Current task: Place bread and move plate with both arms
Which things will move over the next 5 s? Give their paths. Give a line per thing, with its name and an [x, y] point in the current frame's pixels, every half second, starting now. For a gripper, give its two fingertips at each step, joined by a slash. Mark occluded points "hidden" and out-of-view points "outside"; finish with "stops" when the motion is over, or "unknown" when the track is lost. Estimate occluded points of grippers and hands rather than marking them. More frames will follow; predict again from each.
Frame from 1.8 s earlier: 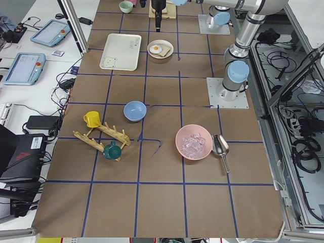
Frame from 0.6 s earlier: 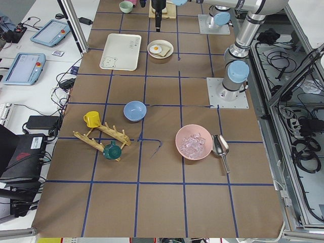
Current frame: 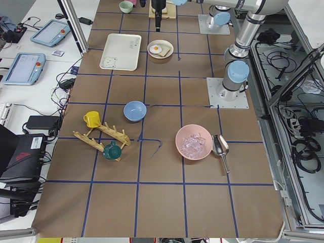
robot's right gripper: outside outside outside outside [155, 3]/outside [156, 8]/[159, 3] [157, 12]/[159, 7] [156, 14]/[159, 8] [156, 16]/[159, 11] stops

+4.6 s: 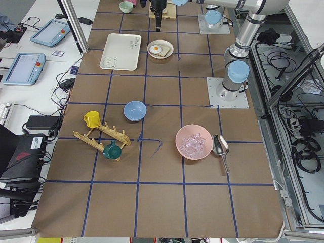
robot's right gripper: [157, 16]/[158, 12] [157, 15]/[158, 13] [158, 13]/[159, 12] [159, 8]/[159, 8] [159, 11]/[160, 9] [158, 14]/[160, 9] [158, 15]/[160, 11] [158, 15]/[160, 12] [159, 14]/[159, 13] [159, 12]/[159, 11] [158, 6]/[159, 5]

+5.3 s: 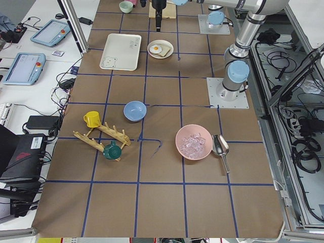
loose bread slice: hidden hidden [160, 34] [162, 42] [161, 45] [160, 46] stops
robot's left gripper: [158, 32]/[159, 22] [158, 32]/[159, 22] [158, 32]/[159, 22] [158, 32]/[159, 22] [158, 32]/[159, 22] [158, 33]/[159, 22] [158, 32]/[158, 22] [156, 39]/[156, 29] [158, 51]/[156, 41] [163, 60]/[161, 51] [164, 63]/[161, 55]
robot's right gripper: [156, 3]/[156, 3] [154, 15]/[154, 14] [155, 33]/[155, 33] [157, 43]/[157, 43] [156, 46]/[156, 46] [152, 47]/[157, 43] [146, 32]/[153, 26] [150, 11]/[153, 4] [154, 5]/outside [154, 0]/outside outside

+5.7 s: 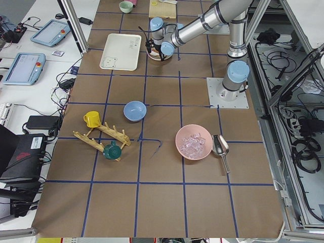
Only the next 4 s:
loose bread slice: [159, 47] [155, 45] [151, 43] [144, 43] [133, 44] [123, 45] stops
round cream plate: [160, 51] [156, 48] [152, 46] [145, 45] [135, 46] [125, 48] stops
robot's left gripper: [163, 62]/[162, 60] [161, 59]/[161, 58] [156, 55]/[156, 54] [142, 51]/[142, 51] [127, 52]/[127, 51] [126, 56]/[126, 55] [127, 58]/[126, 56] [129, 54]/[127, 46] [143, 41]/[141, 30]

